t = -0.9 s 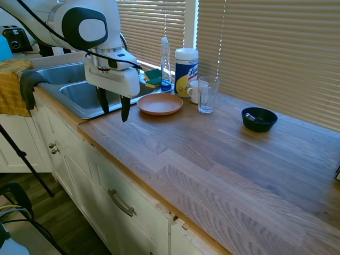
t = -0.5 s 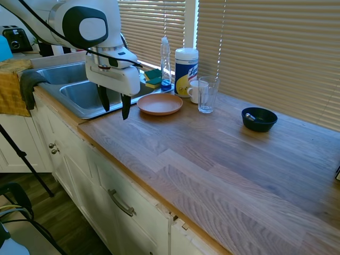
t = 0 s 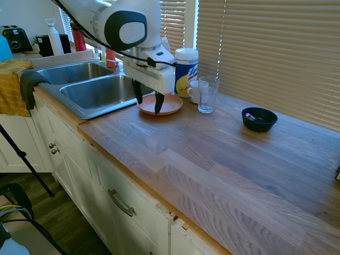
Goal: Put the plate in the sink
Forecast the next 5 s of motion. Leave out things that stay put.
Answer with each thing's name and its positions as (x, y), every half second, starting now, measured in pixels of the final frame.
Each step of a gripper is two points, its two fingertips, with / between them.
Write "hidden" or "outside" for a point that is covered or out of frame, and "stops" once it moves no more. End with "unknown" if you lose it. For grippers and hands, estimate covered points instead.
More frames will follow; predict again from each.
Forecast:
orange plate: (160, 104) (160, 104) (160, 104) (160, 104) (160, 103) (157, 98) (154, 93) (140, 84) (111, 84) (103, 98) (104, 107)
gripper: (156, 112)/(140, 103) (176, 109)/(163, 98) (179, 115)/(167, 103) (178, 114)/(166, 102) (176, 114)/(169, 106) (176, 113)/(173, 111) (172, 108)/(172, 108) (158, 87)/(158, 87) (125, 82)/(125, 82) (116, 94)/(116, 94) (116, 105)/(116, 105)

